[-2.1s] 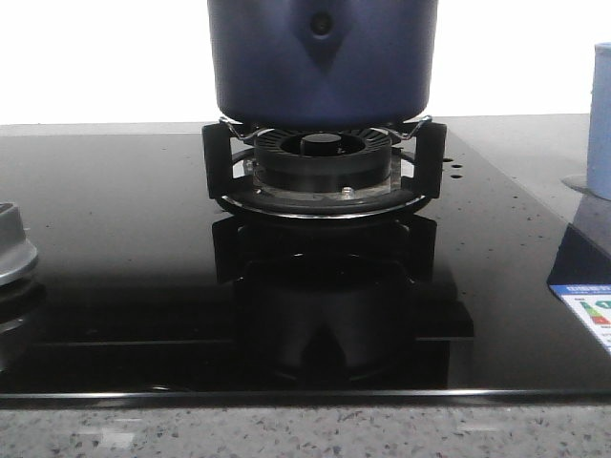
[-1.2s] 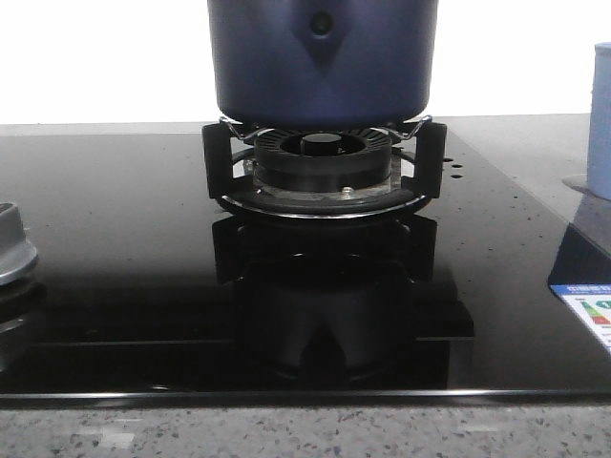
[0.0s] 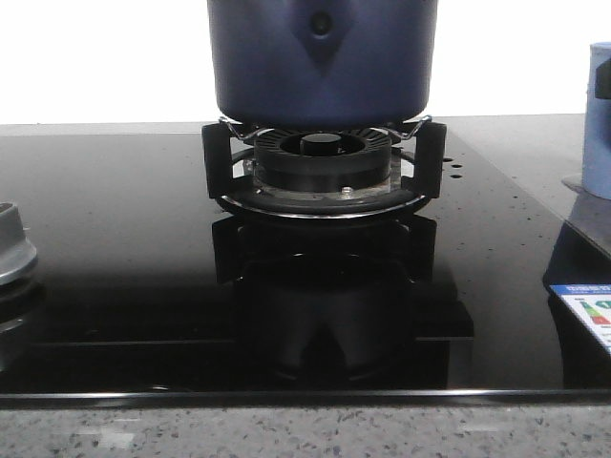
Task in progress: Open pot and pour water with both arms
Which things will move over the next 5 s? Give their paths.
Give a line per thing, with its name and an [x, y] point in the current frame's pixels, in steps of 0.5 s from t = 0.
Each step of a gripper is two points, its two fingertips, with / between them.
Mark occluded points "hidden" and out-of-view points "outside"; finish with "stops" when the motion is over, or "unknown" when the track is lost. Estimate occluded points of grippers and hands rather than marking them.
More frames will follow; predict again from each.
light blue cup: [599, 123] [588, 119] [588, 118] [583, 96] [578, 6] hidden hidden hidden hidden hidden hidden
right gripper: [598, 84]/[607, 78] [559, 89]/[580, 83] [551, 113]/[575, 102] [546, 114]/[570, 104] outside outside outside outside outside outside outside

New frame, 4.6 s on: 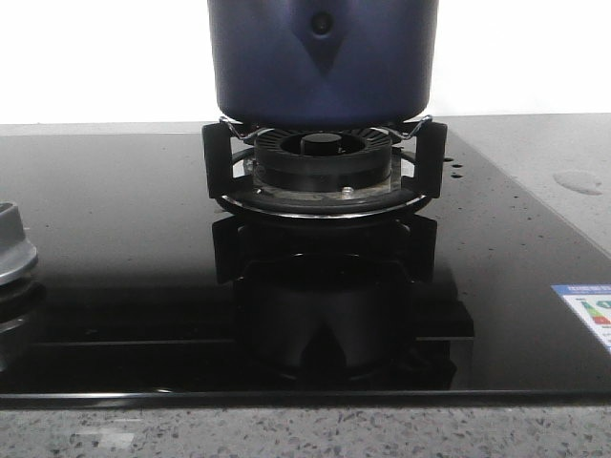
light blue cup: hidden hidden hidden [606, 32] [597, 73] [589, 114] [597, 124] stops
right gripper: outside outside outside outside outside [556, 120]/[577, 107] [586, 15]/[605, 11] outside outside outside outside

